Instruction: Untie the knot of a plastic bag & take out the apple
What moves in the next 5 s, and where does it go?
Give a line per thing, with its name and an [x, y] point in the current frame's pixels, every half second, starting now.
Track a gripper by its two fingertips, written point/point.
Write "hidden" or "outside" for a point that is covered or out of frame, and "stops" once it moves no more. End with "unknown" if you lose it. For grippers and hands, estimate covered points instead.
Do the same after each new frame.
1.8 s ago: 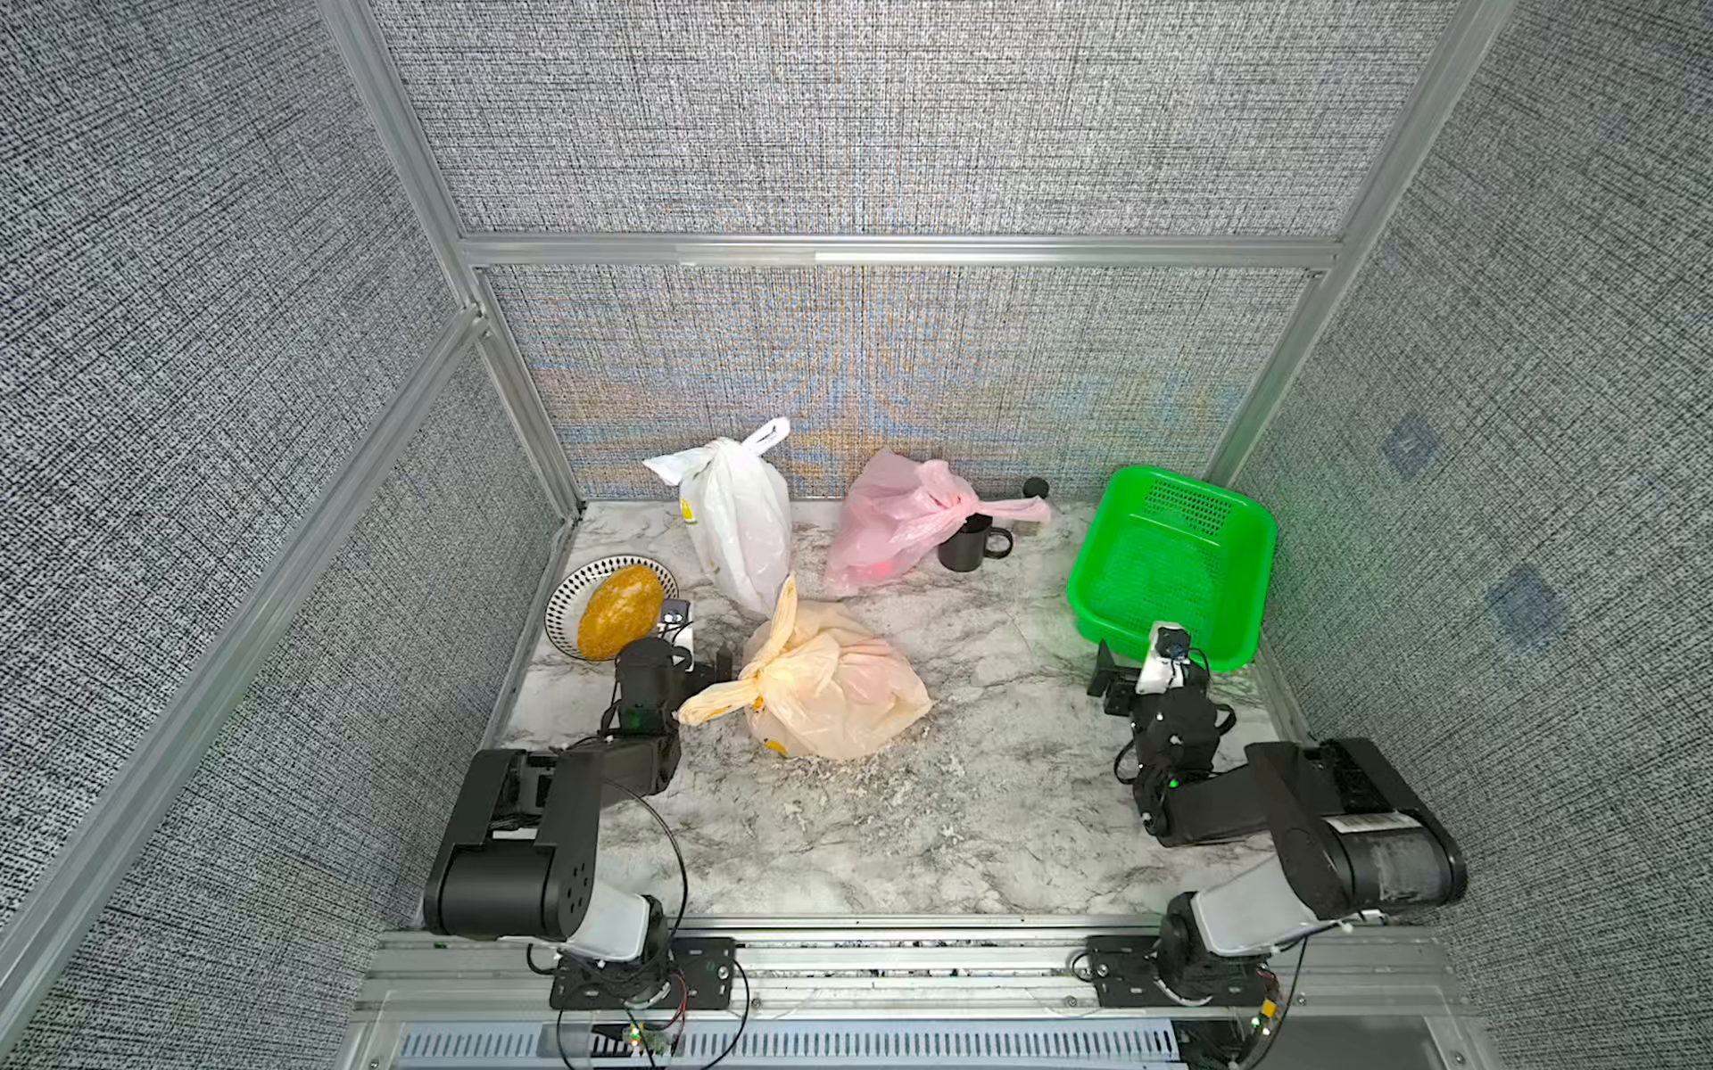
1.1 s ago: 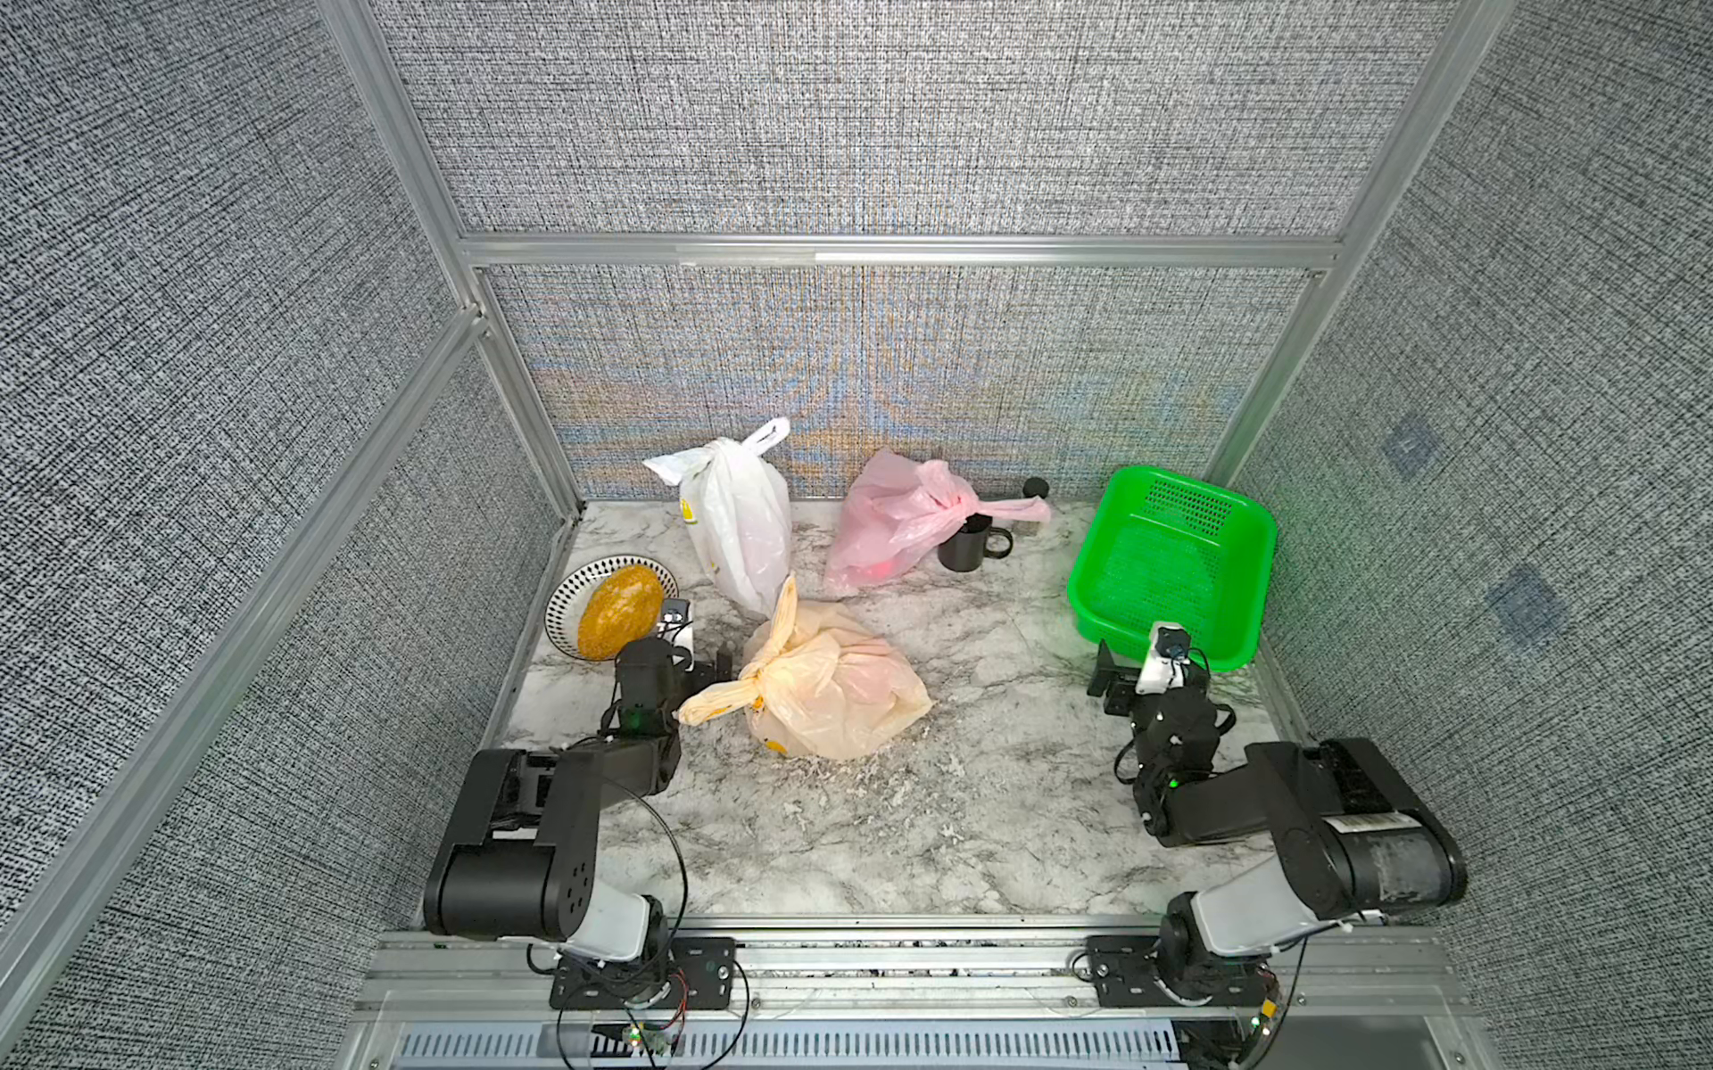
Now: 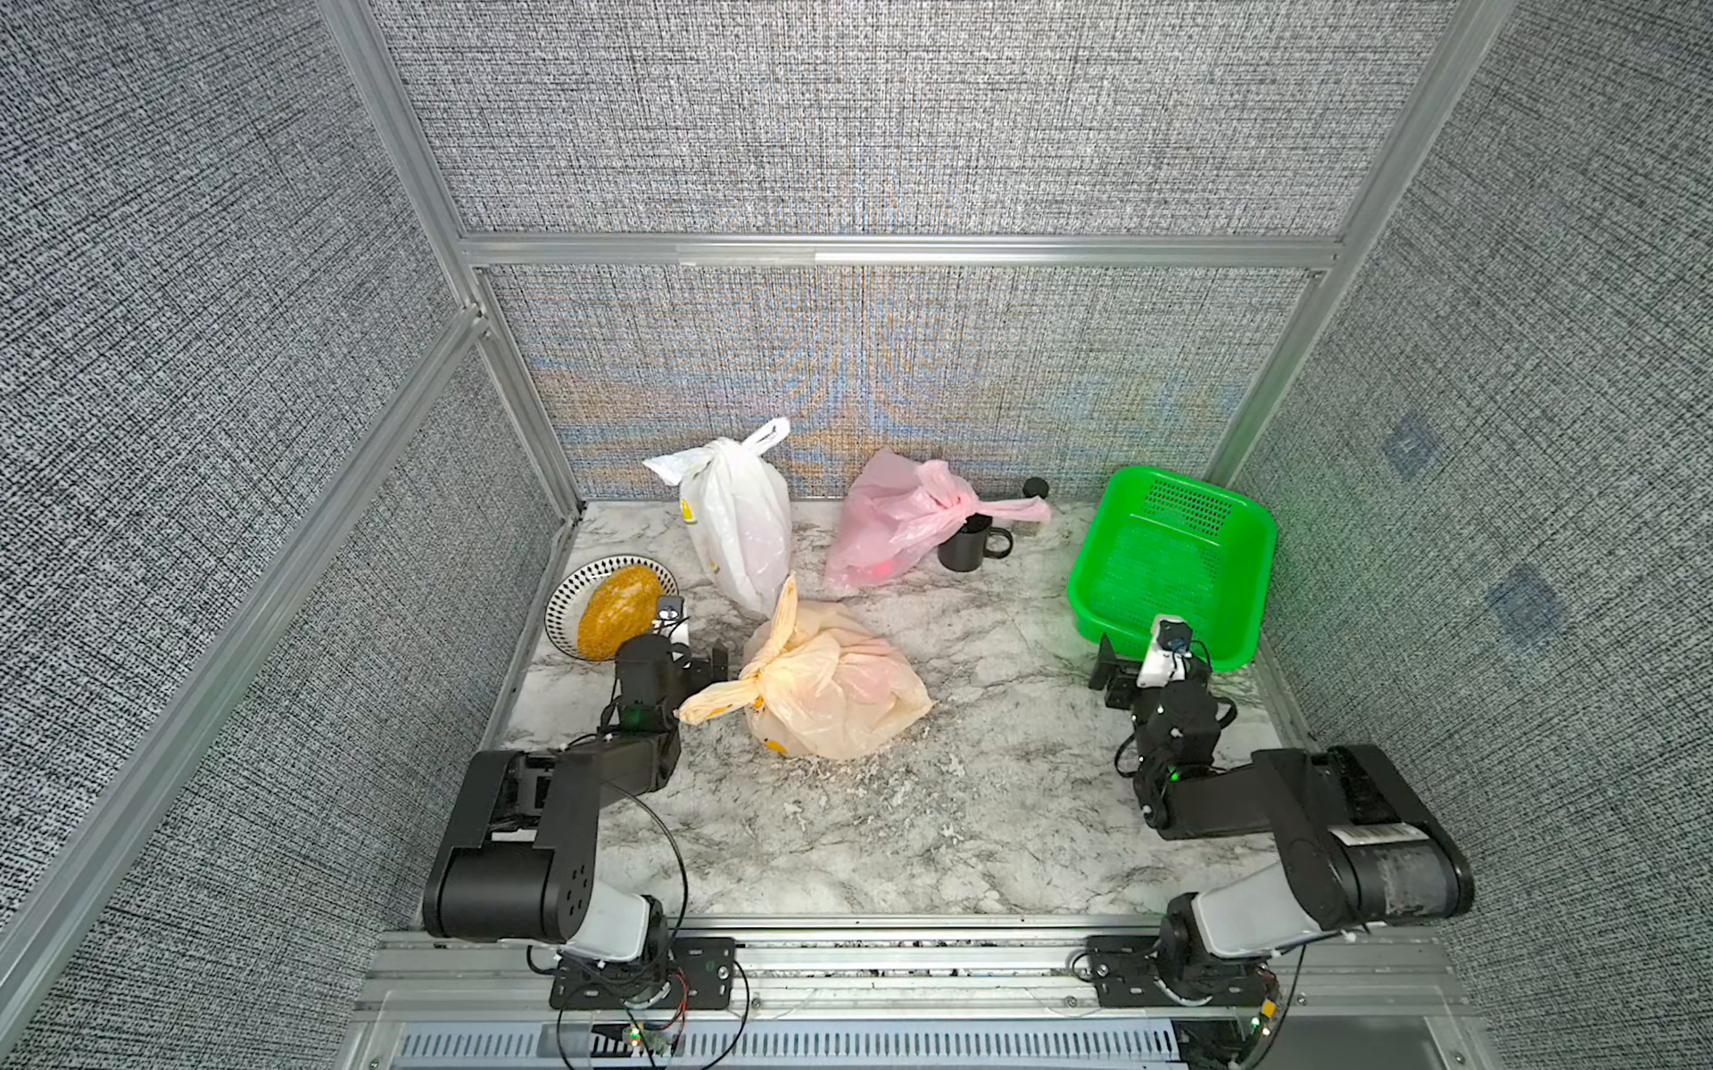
orange plastic bag: [830, 685] [830, 685] [830, 685] [833, 691] [846, 691] [865, 687] [875, 686] [884, 685] [892, 675] stops
robot's left gripper: [652, 639]/[717, 643] [619, 599]/[691, 594] [622, 586]/[690, 567] [656, 621]/[716, 605] [711, 628]/[770, 621] [799, 640]/[841, 647] [819, 645]/[856, 654] [849, 658]/[859, 662] [846, 645]/[847, 645] [796, 643]/[797, 642] [815, 625]/[816, 625]
robot's right gripper: [1108, 635]/[1177, 644] [1107, 570]/[1171, 590] [934, 584]/[985, 571] [775, 654]/[815, 610] [813, 664]/[817, 660] [853, 669]/[855, 667] [871, 663]/[872, 662] [879, 661]/[880, 659] [897, 650]/[899, 648] [944, 650]/[945, 649] [892, 626]/[924, 598]

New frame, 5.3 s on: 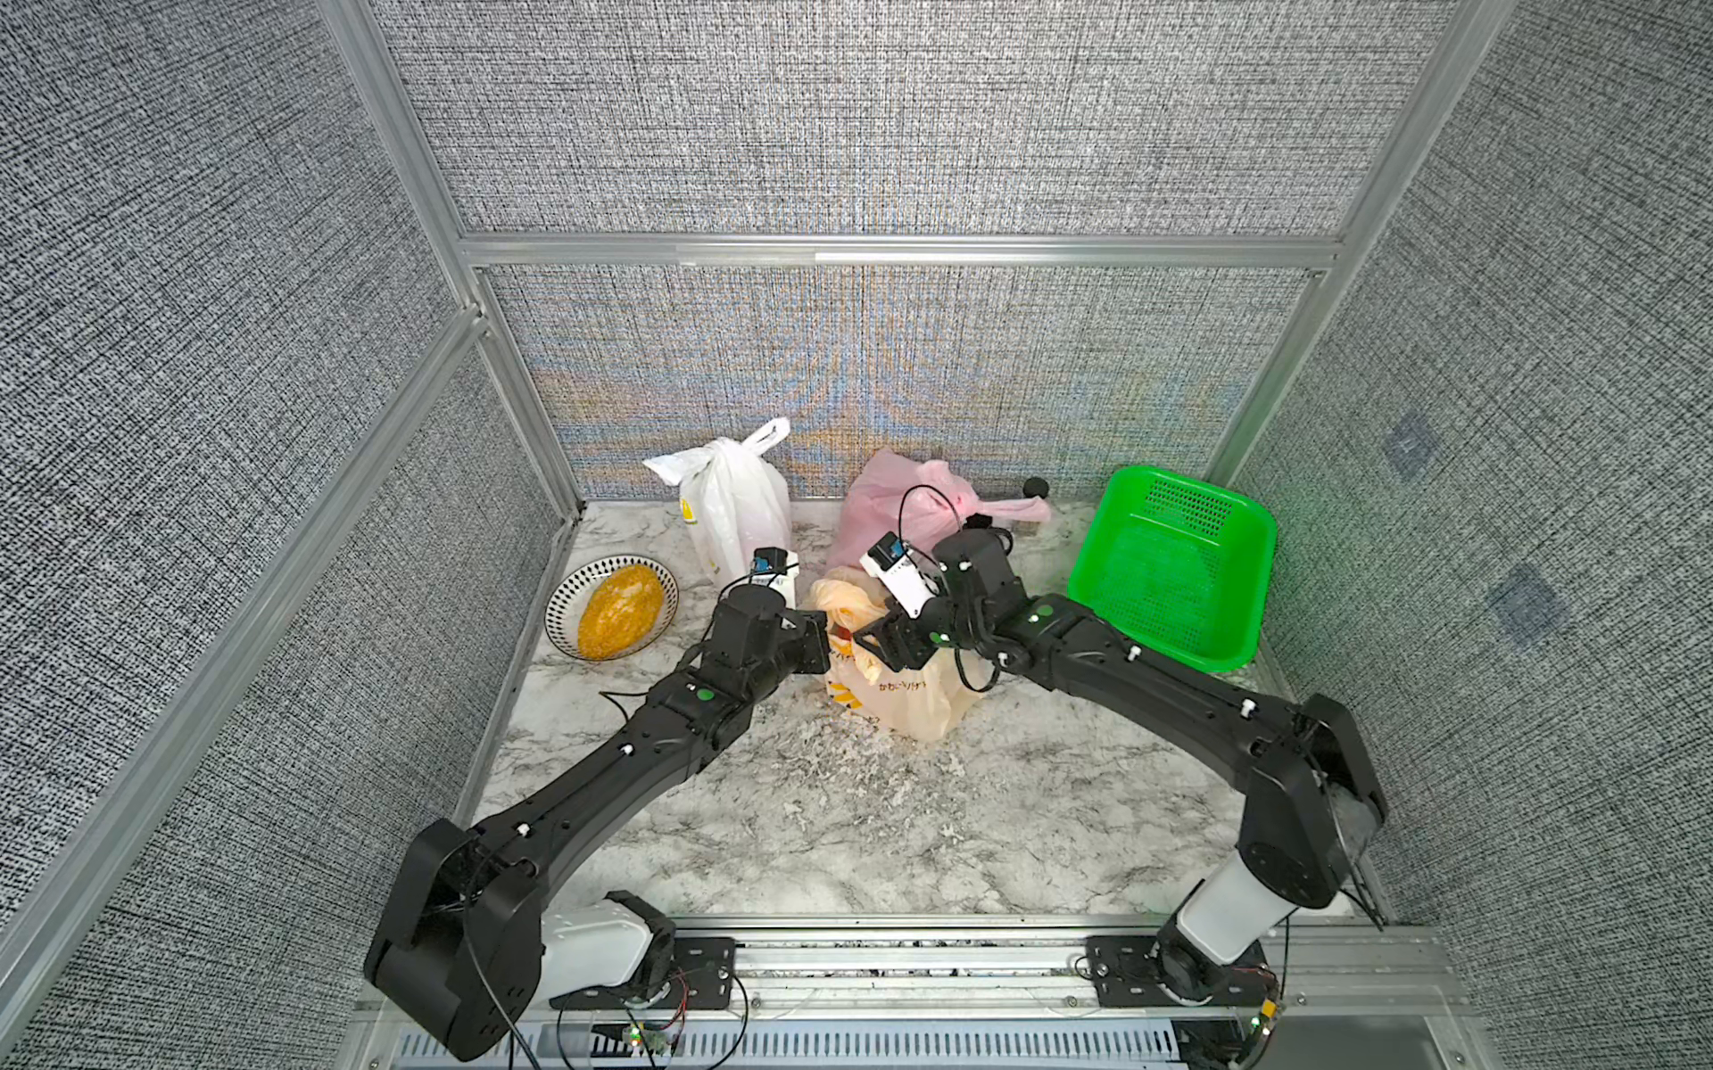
robot's left gripper: [823, 616]/[824, 616] [819, 617]/[820, 617] [836, 596]/[837, 596] [846, 598]/[847, 598] [850, 599]/[851, 599] [859, 594]/[860, 594] [881, 606]/[881, 605] [878, 595]/[879, 595] [881, 596]/[882, 596] [878, 603]/[900, 601] [859, 642]/[890, 636]
robot's right gripper: [857, 634]/[888, 603] [922, 648]/[924, 645] [932, 707]/[935, 704] [886, 617]/[916, 592] [907, 612]/[909, 610] [927, 662]/[929, 661] [924, 720]/[926, 718] [927, 667]/[953, 646] [923, 642]/[956, 622] [920, 641]/[921, 640] [916, 641]/[918, 640]

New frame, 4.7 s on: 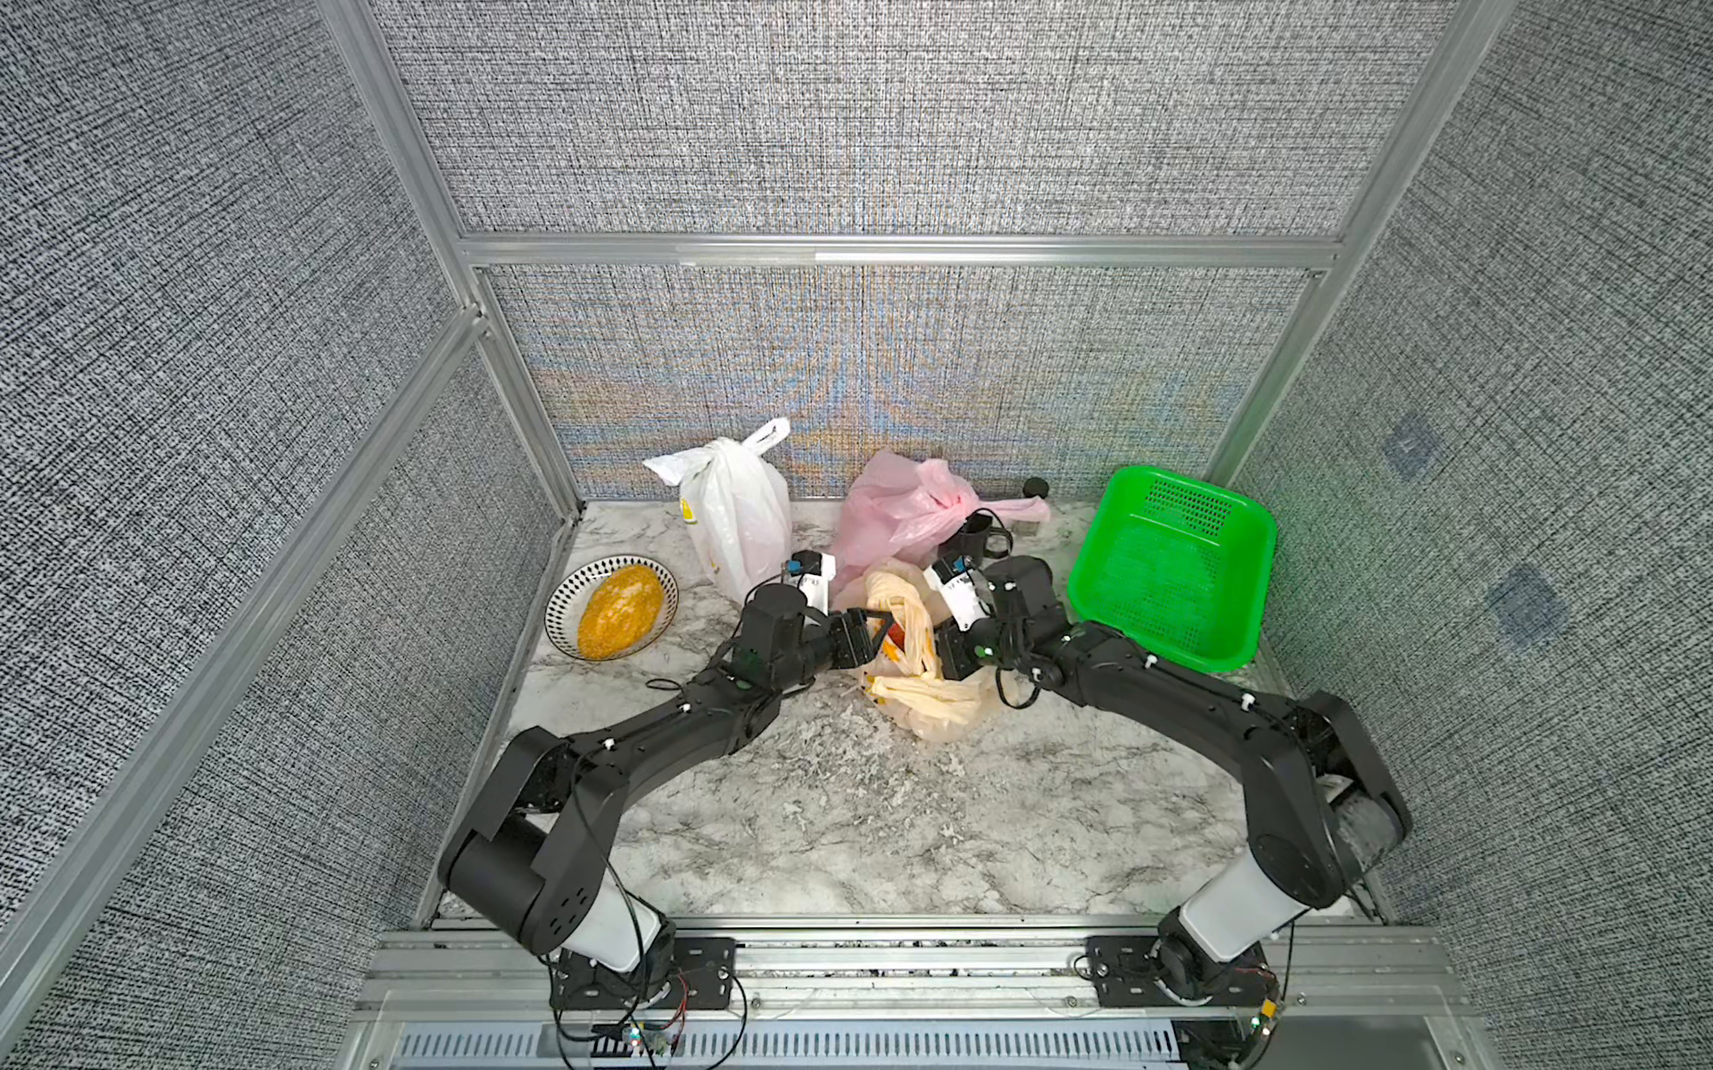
orange plastic bag: [923, 658] [927, 658] [918, 659] [904, 664] [906, 668] [914, 667] [917, 674] [914, 687] stops
robot's left gripper: [863, 622]/[891, 619] [877, 632]/[899, 628] [809, 652]/[810, 652] [763, 697]/[764, 696] [788, 694]/[815, 688] [786, 670]/[822, 667] [807, 648]/[846, 654] [869, 632]/[913, 657] [881, 613]/[921, 641] [878, 591]/[879, 592] [904, 599]/[940, 622]
robot's right gripper: [921, 639]/[923, 638] [915, 641]/[917, 640] [1000, 626]/[1002, 626] [1021, 661]/[1023, 661] [1010, 670]/[1014, 670] [968, 629]/[1018, 620] [914, 678]/[966, 651] [937, 752]/[971, 732] [952, 775]/[974, 763] [969, 795]/[977, 791] [966, 792]/[972, 791]

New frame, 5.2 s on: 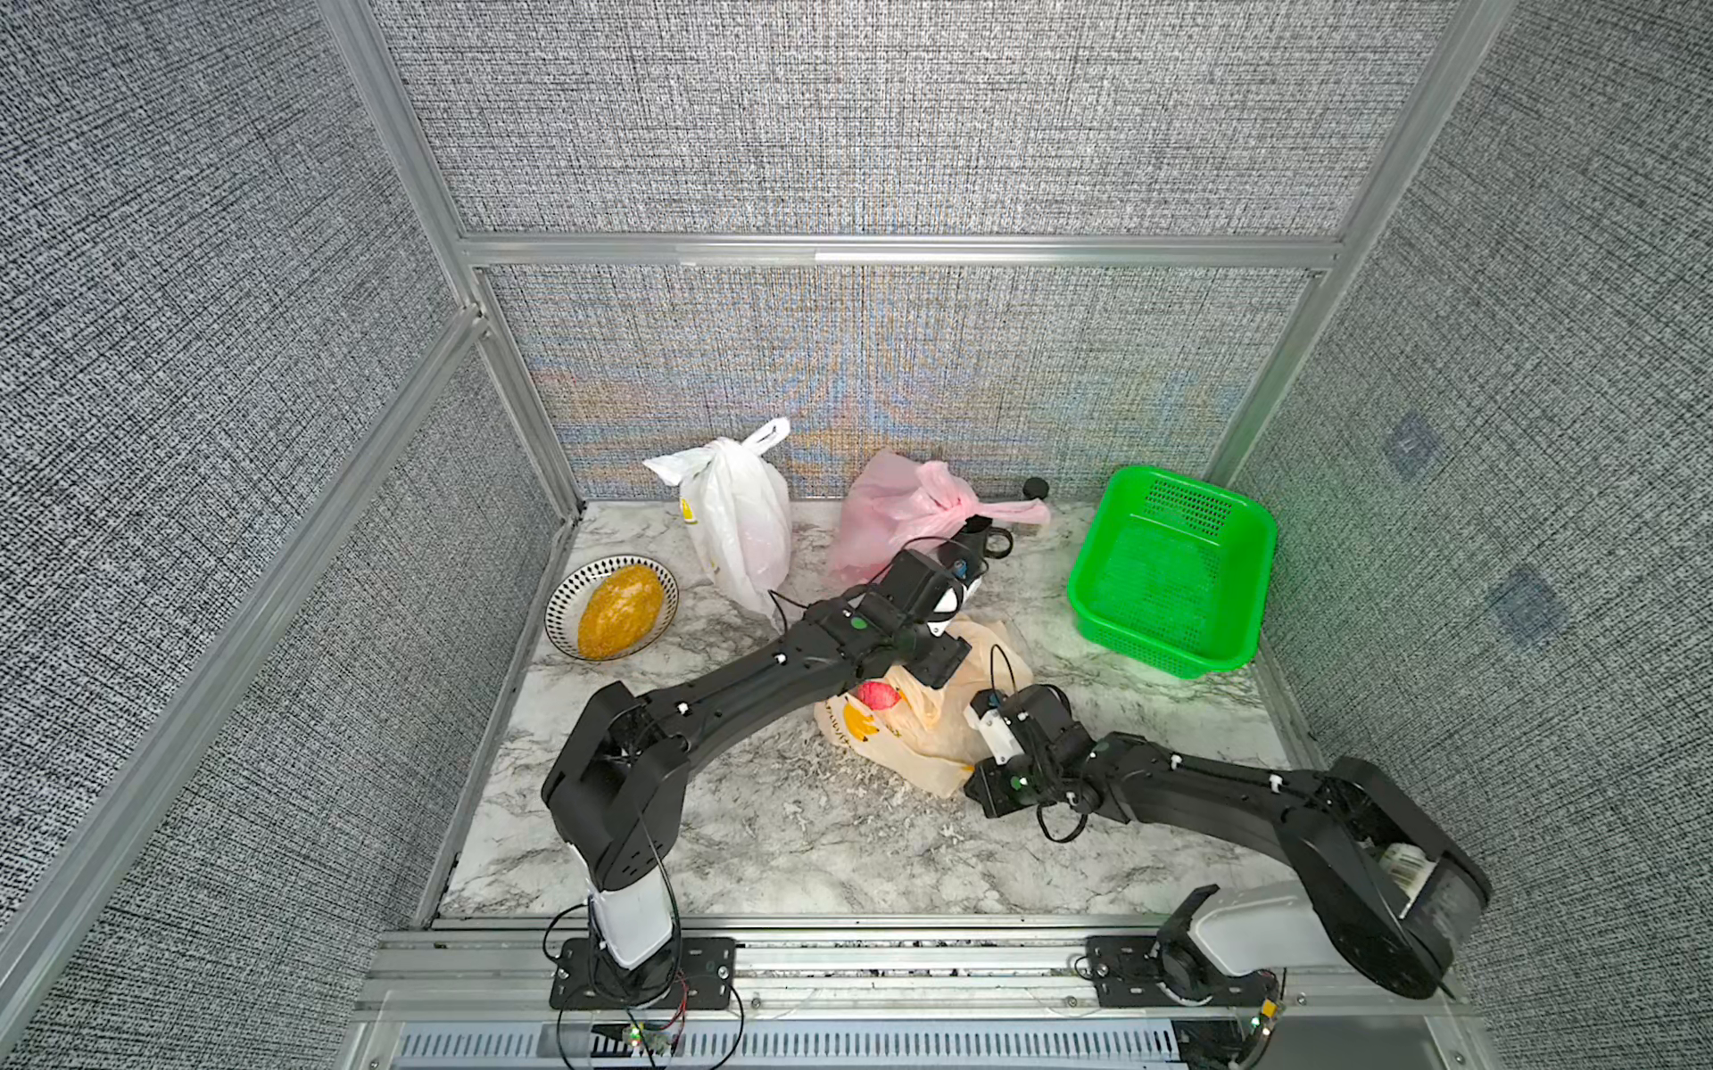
robot's left gripper: [924, 623]/[963, 656] [910, 625]/[962, 672] [880, 584]/[888, 589] [850, 582]/[866, 588] [845, 625]/[859, 628] [849, 629]/[862, 630] [847, 626]/[859, 627] [833, 627]/[846, 627] [816, 649]/[832, 650] [829, 645]/[846, 645] [824, 645]/[848, 647]
robot's right gripper: [967, 791]/[973, 789] [972, 792]/[978, 791] [974, 793]/[976, 792] [970, 787]/[972, 787] [949, 760]/[989, 750] [918, 684]/[938, 676] [890, 668]/[898, 664] [973, 733]/[982, 731] [977, 728]/[991, 725] [874, 684]/[914, 665] [856, 700]/[896, 675]

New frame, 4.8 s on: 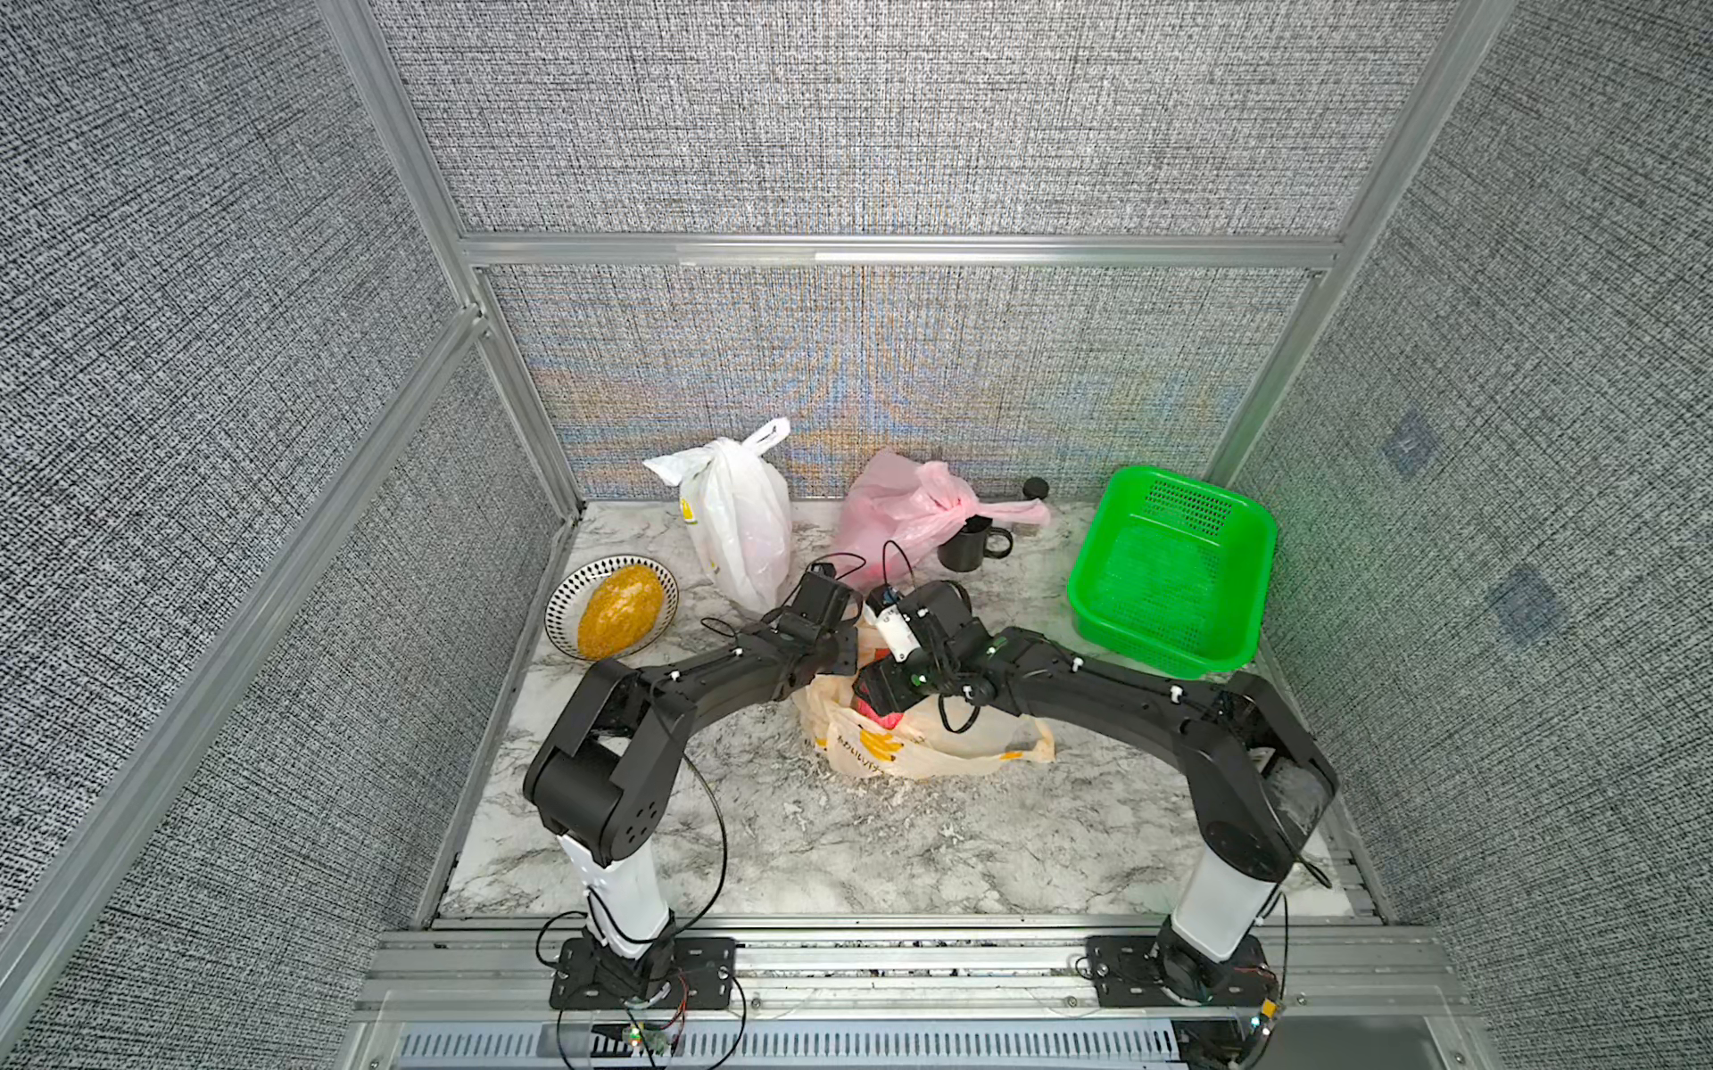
pinkish-red apple: [881, 704] [882, 694] [882, 684] [883, 674] [910, 697] [937, 719] [955, 738] [923, 730] [915, 730] [919, 732] [916, 710]
robot's right gripper: [855, 688]/[896, 665] [859, 715]/[900, 689] [866, 704]/[893, 687] [863, 674]/[895, 655] [870, 658]/[900, 642] [910, 665]/[937, 656] [941, 737]/[972, 730] [919, 710]/[964, 695] [897, 712]/[943, 690] [896, 738]/[942, 716] [900, 714]/[931, 698]

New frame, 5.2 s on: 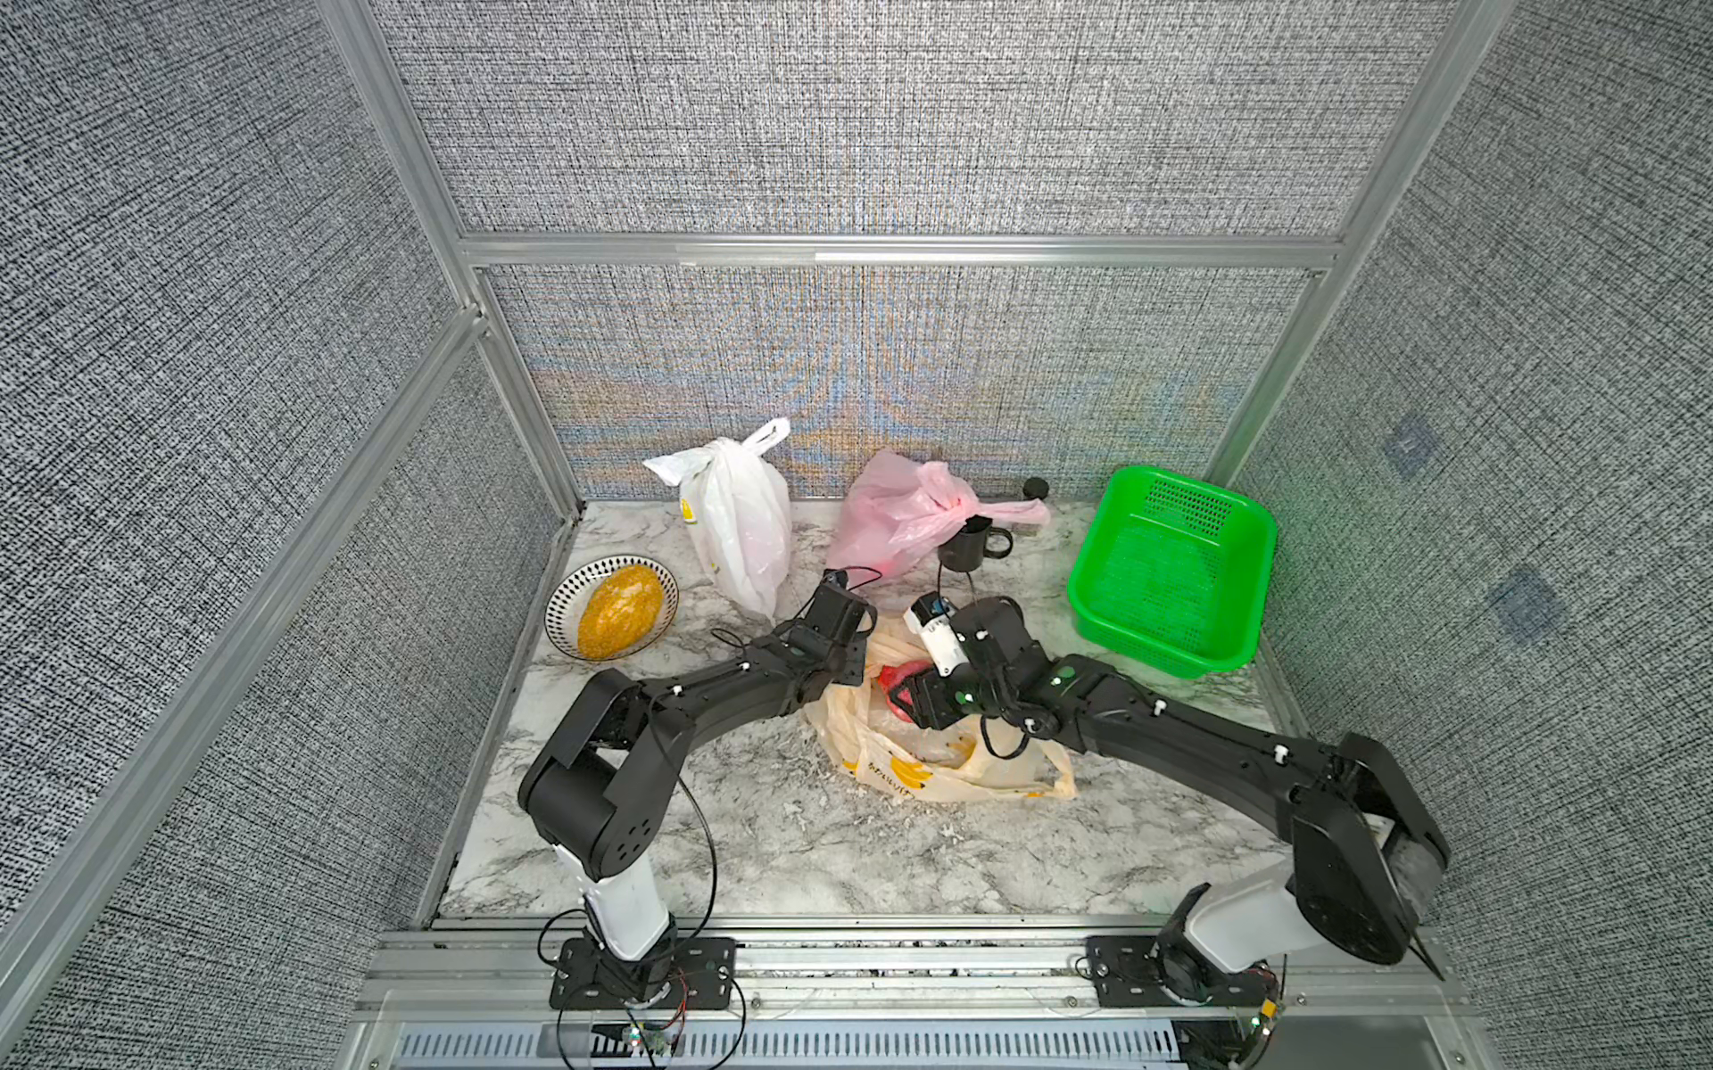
pinkish-red apple: [913, 695] [1041, 572] [1124, 594] [1113, 605] [1113, 605] [1113, 605] hidden [1124, 621] stops
robot's right gripper: [892, 694]/[924, 678] [1021, 564]/[1059, 565] [1111, 582]/[1149, 594] [1100, 598]/[1137, 610] [1097, 589]/[1141, 604] [1092, 571]/[1142, 584] [988, 595]/[1026, 589] [884, 697]/[907, 681] [877, 678]/[914, 654] [883, 689]/[925, 661] [891, 680]/[916, 664]

